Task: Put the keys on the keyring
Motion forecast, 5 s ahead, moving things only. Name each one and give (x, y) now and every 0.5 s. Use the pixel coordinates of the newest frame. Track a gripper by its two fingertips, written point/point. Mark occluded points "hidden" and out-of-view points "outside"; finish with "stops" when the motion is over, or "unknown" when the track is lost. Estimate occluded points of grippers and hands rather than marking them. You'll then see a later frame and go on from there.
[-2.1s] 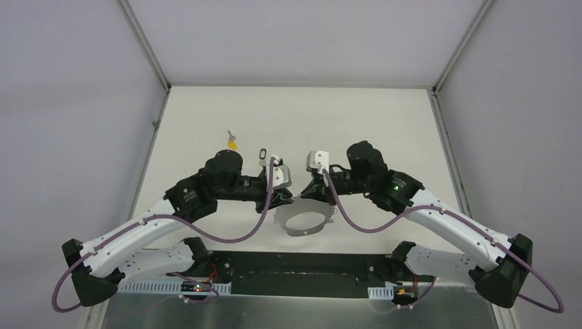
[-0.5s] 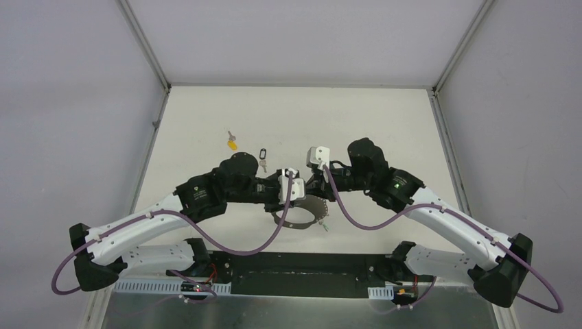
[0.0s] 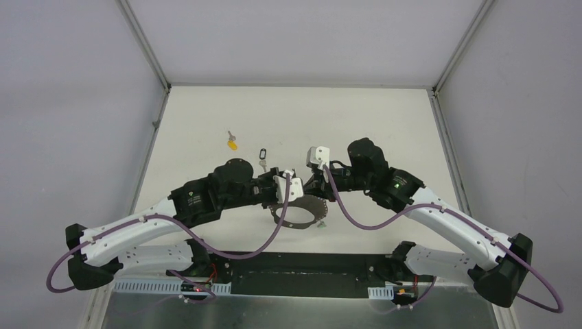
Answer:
key with green tag: (321, 224) (321, 224) (318, 222) (315, 222) (312, 224) (309, 226) (316, 228) (319, 229) (317, 228) (320, 226) (324, 224)
robot's left gripper: (297, 184)/(297, 185) (297, 181)/(299, 196) (302, 186)/(303, 197) (296, 184)/(297, 188) (285, 186)/(287, 192) (282, 180)/(286, 193) (292, 174)/(296, 190) (302, 192)/(303, 200) (291, 180)/(294, 191) (277, 174)/(284, 184) (288, 189)/(293, 195)

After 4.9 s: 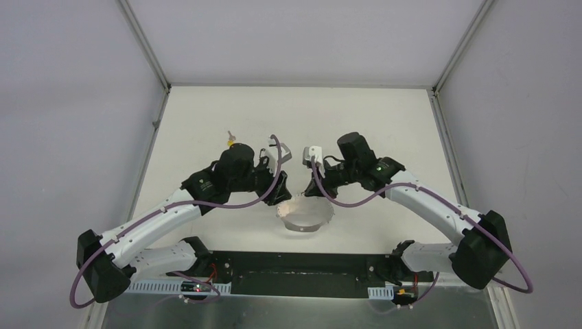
large metal keyring plate: (305, 213) (299, 199) (300, 197) (304, 202) (304, 200) (304, 194) (305, 192) (306, 196) (302, 206) stops
key with green tag: (326, 224) (313, 220) (315, 215) (323, 218) (325, 212) (325, 201) (324, 200) hidden (320, 224) (318, 221) (318, 217)
robot's left gripper: (287, 186)/(292, 193) (295, 206)/(298, 210) (288, 176)/(295, 188) (292, 185)/(296, 193) (292, 190)/(292, 190) (293, 186)/(293, 186) (291, 181)/(291, 181) (290, 180)/(292, 183) (297, 183)/(299, 193) (301, 186)/(301, 194) (303, 179)/(304, 185)
robot's right gripper: (305, 194)/(305, 193) (298, 180)/(298, 180) (300, 177)/(300, 177) (305, 182)/(305, 182) (303, 179)/(303, 179) (303, 171)/(303, 171) (302, 169)/(302, 169) (305, 178)/(305, 178) (305, 187)/(305, 187) stops

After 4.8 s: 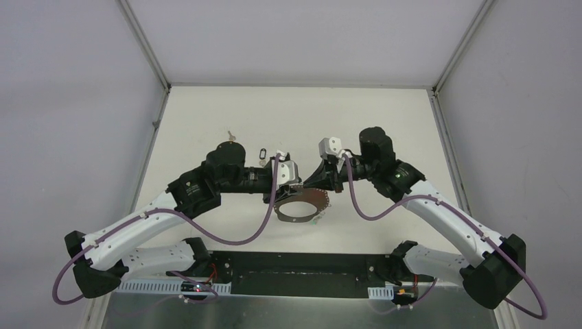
large metal keyring plate: (301, 204) (301, 204) (302, 204) (302, 205) (302, 205) (301, 206) (302, 207) (303, 210) (304, 213) (304, 217) (306, 222)
robot's left gripper: (304, 181)/(304, 188) (305, 183)/(305, 187) (303, 182)/(304, 187) (300, 181)/(301, 186) (301, 181)/(303, 188) (294, 183)/(296, 193) (287, 168)/(295, 184) (272, 184)/(287, 190) (277, 196)/(289, 201) (292, 179)/(302, 185) (306, 194)/(309, 200)
robot's right gripper: (303, 185)/(303, 185) (302, 185)/(302, 185) (302, 185)/(302, 185) (301, 186)/(301, 186) (301, 186)/(301, 186) (300, 185)/(300, 185) (301, 187)/(301, 187) (303, 192)/(303, 192) (304, 194)/(304, 193) (306, 199)/(306, 199) (307, 205)/(307, 205)

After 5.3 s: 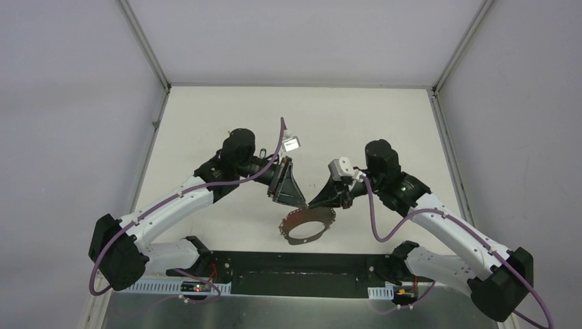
robot's left gripper: (307, 199)/(307, 203) (302, 207)/(302, 208) (301, 201)/(301, 204) (296, 190)/(299, 192) (294, 201)/(300, 202) (299, 203)/(302, 203) (297, 190)/(300, 191) (297, 182)/(299, 187) (304, 189)/(304, 199) (305, 192)/(305, 198) (301, 187)/(301, 195)
robot's right gripper: (308, 206)/(308, 206) (308, 206)/(308, 206) (309, 207)/(309, 207) (309, 208)/(309, 208) (309, 207)/(309, 207) (309, 207)/(309, 207) (308, 205)/(308, 205) (304, 196)/(304, 196) stops

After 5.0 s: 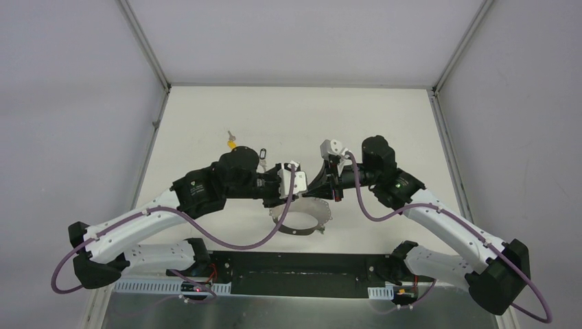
large metal keyring plate: (300, 215) (299, 215) (300, 217) (299, 215) (299, 218) (293, 209) (286, 200) (284, 197) (285, 197) (287, 198) (299, 184)
key with green tag: (321, 230) (321, 229) (325, 228) (326, 230) (326, 231) (310, 226) (293, 221) (287, 217) (290, 215) (294, 212) (304, 195)
key with red tag: hidden hidden hidden hidden hidden hidden (299, 204) (300, 204) (302, 204) (304, 204) (309, 185)
robot's left gripper: (300, 185)/(301, 193) (281, 177)/(289, 181) (283, 198)/(290, 197) (287, 190)/(293, 189) (295, 192)/(295, 192) (294, 187)/(294, 187) (289, 179)/(289, 179) (284, 186)/(284, 186) (284, 183)/(284, 183) (279, 185)/(279, 185) (285, 171)/(285, 171)
robot's right gripper: (301, 194)/(301, 194) (301, 194)/(301, 194) (300, 195)/(300, 195) (300, 195)/(300, 195) (300, 196)/(300, 196) (300, 203)/(299, 189) (300, 196)/(299, 171) (288, 187)/(286, 177) (282, 190)/(280, 181) (287, 189)/(288, 157) (299, 163)/(310, 146)

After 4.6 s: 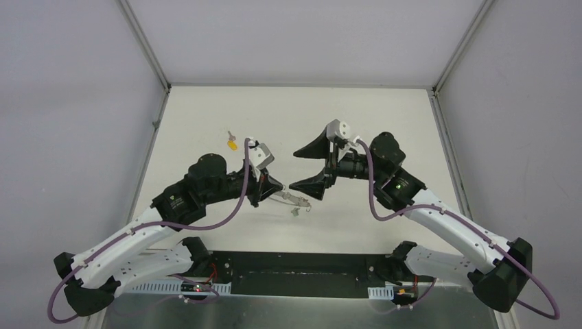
large metal keyring plate: (287, 198) (303, 178) (294, 164) (283, 167) (284, 167) (287, 166) (289, 164) (292, 161) (295, 154) (295, 153) (291, 164)
key with green tag: (295, 212) (308, 188) (312, 183) hidden hidden hidden hidden (309, 186) (313, 181) (299, 188) (295, 190)
key with red tag: (305, 204) (311, 177) hidden (289, 172) (291, 172) hidden hidden hidden hidden hidden (307, 175)
robot's left gripper: (284, 184)/(284, 184) (284, 167)/(284, 167) (282, 150)/(282, 150) (282, 140)/(282, 140) (286, 141)/(286, 141) (288, 134)/(288, 134) (290, 138)/(290, 138) (293, 133)/(293, 133) (298, 126)/(298, 126) (290, 122)/(290, 122) (281, 140)/(281, 140)
robot's right gripper: (289, 184)/(293, 154) (302, 155)/(314, 144) (299, 156)/(309, 152) (286, 180)/(293, 173) (283, 187)/(292, 175) (282, 186)/(294, 170) (293, 167)/(296, 164) (293, 161)/(297, 158) (298, 157)/(303, 155) (282, 162)/(296, 158) (300, 144)/(315, 141)

